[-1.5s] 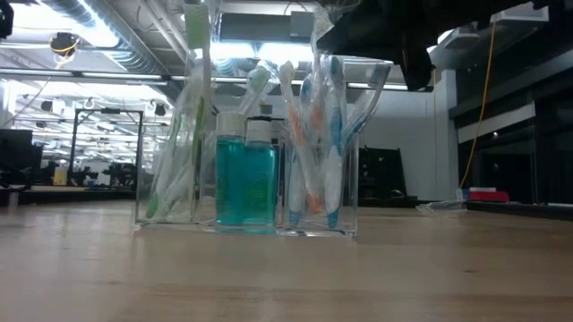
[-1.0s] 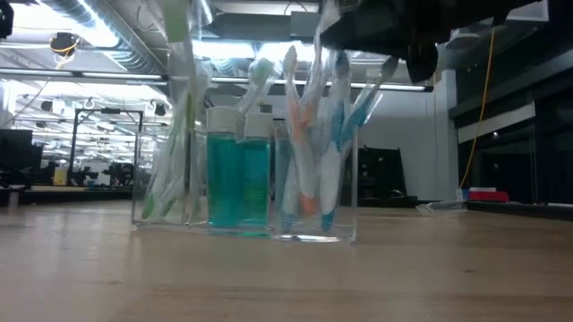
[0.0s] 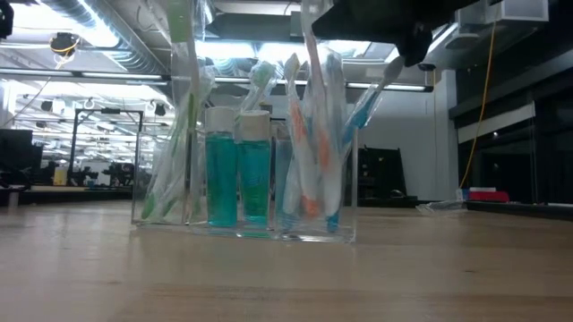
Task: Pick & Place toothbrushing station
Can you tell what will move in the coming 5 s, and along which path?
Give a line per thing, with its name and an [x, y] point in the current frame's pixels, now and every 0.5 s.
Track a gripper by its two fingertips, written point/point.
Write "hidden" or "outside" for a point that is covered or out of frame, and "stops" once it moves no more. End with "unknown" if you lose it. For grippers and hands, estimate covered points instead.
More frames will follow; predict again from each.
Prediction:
wrapped orange toothbrush: [321, 107] [319, 113] [316, 120] stops
robot's left gripper: outside outside outside outside outside [160, 89]/[160, 89] [208, 113]/[209, 112] [244, 149]/[245, 148] [233, 183]/[234, 184] [225, 185]/[226, 184] [227, 188]/[227, 187]
robot's right gripper: [315, 35]/[315, 35] [317, 78]/[317, 79] [315, 78]/[321, 87] [305, 41]/[314, 50] outside outside outside outside outside outside outside

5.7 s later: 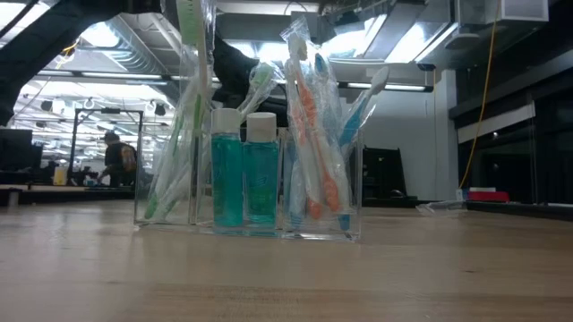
wrapped orange toothbrush with yellow bristles: hidden hidden [255, 115] [259, 16] [250, 5] hidden hidden hidden hidden hidden hidden
robot's left gripper: [228, 211]/[230, 211] [254, 193]/[255, 193] [273, 118]/[273, 118] outside outside outside outside outside outside outside outside

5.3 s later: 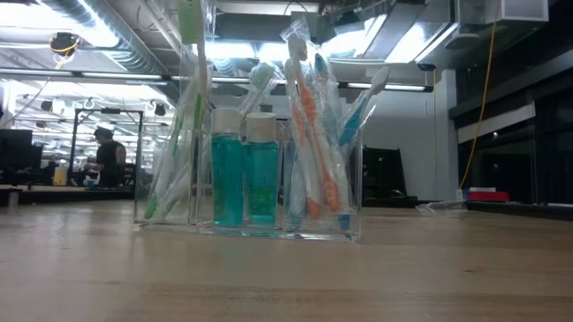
wrapped orange toothbrush with yellow bristles: hidden hidden hidden hidden hidden hidden hidden [329, 58] [336, 78] [347, 111] [351, 120]
robot's right gripper: outside outside outside outside outside outside outside outside outside outside [333, 8]/[331, 22]

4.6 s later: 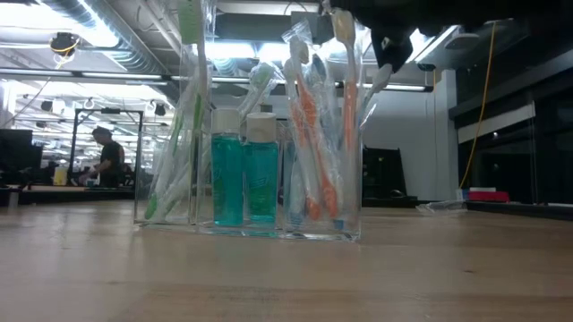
robot's left gripper: outside outside [193, 10]/[196, 11] [188, 35]/[184, 30] [178, 48]/[173, 42] [151, 77]/[146, 72] [157, 90]/[153, 85] [158, 116]/[155, 111] stops
robot's right gripper: [330, 6]/[330, 6] [334, 8]/[331, 27] outside outside/[392, 13] outside outside outside outside outside/[488, 11] [502, 33]/[475, 55] [536, 29]/[490, 54]

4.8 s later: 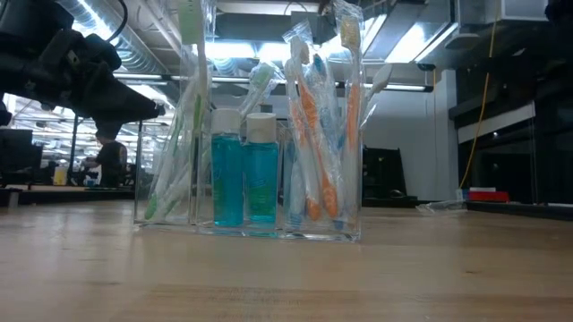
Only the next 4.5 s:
robot's right gripper: [520, 41]/[483, 64] [528, 35]/[483, 55] [471, 82]/[448, 90] [460, 97]/[442, 109] stops

